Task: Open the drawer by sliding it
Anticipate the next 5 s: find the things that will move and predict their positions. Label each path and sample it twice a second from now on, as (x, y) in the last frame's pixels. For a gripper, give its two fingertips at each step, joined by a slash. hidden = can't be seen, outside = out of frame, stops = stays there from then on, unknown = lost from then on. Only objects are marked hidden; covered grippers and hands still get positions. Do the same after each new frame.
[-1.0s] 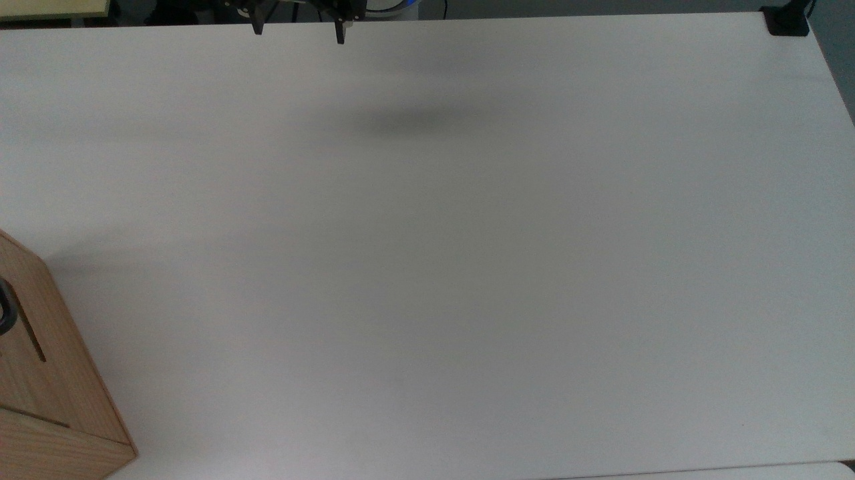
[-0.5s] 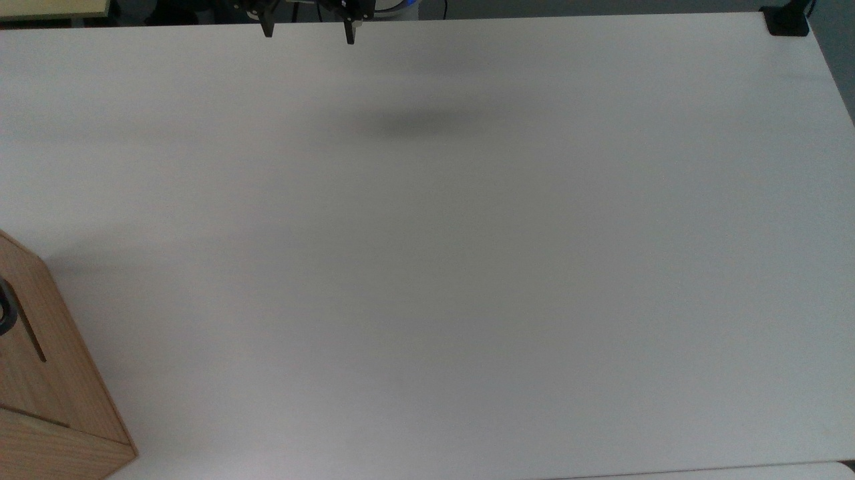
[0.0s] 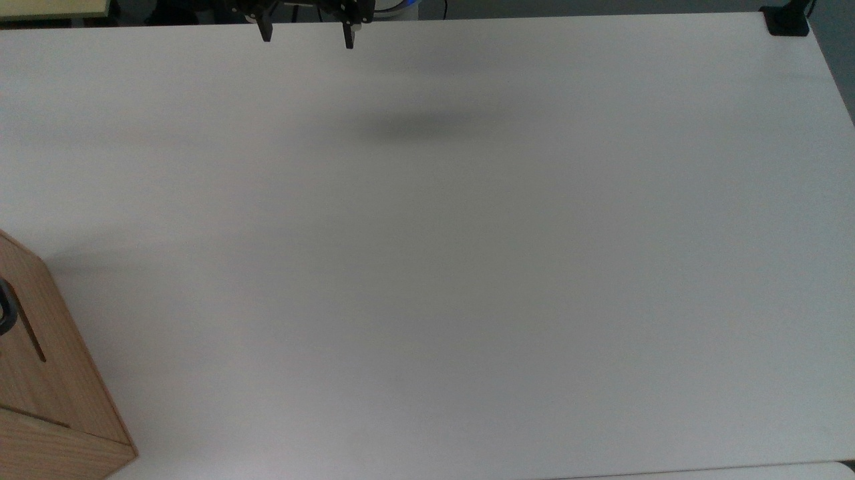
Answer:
wooden drawer with black handle: (19, 355) (19, 355) (19, 355) (19, 355) (19, 355) (19, 355) (19, 355) (19, 354) (23, 335) (27, 328) (27, 328)
gripper: (273, 36)/(348, 43) (274, 45)/(349, 49) (254, 61)/(333, 50) (106, 116)/(197, 113) outside/(80, 187) outside/(29, 224) outside outside outside/(19, 232) (137, 158)/(139, 158) (86, 165)/(111, 166)

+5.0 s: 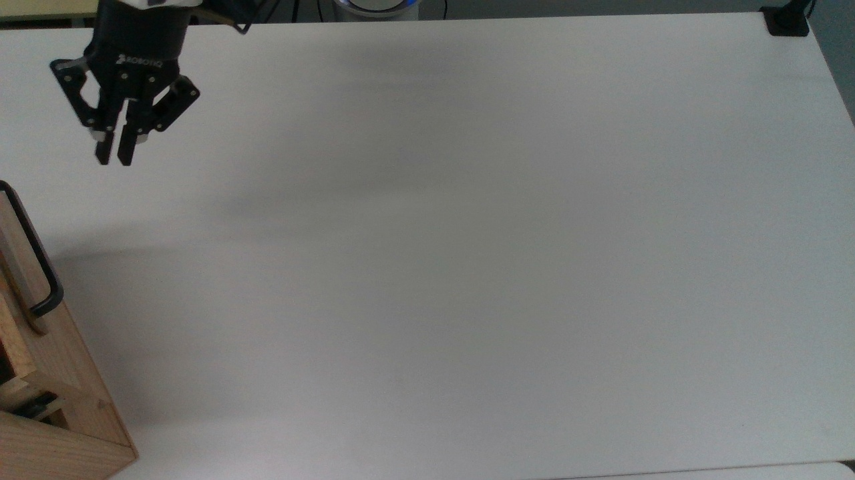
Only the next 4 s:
wooden drawer with black handle: (27, 328) (27, 328) (27, 328) (26, 330) (29, 324) (48, 298) (77, 263) (95, 250) (99, 248)
gripper: (99, 161)/(118, 162) outside/(34, 198) outside/(32, 214) (5, 217)/(25, 219) (8, 217)/(28, 218) (75, 193)/(93, 195) (150, 168)/(164, 168) (197, 159)/(243, 158) (293, 70)/(370, 71)

